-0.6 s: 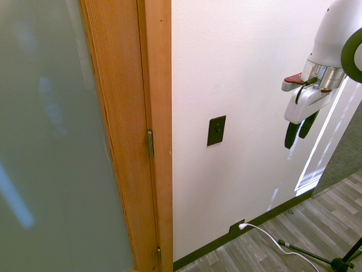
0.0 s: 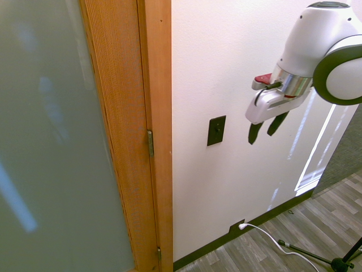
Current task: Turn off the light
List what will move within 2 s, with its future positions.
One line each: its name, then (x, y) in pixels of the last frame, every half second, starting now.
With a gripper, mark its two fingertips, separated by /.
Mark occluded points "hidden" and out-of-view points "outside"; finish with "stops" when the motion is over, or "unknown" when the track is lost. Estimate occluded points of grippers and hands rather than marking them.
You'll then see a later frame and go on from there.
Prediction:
robot gripper: (251, 143)/(270, 135) (217, 140)/(237, 133) (213, 137)/(234, 131) (215, 135)/(228, 131) (216, 132)/(220, 131)

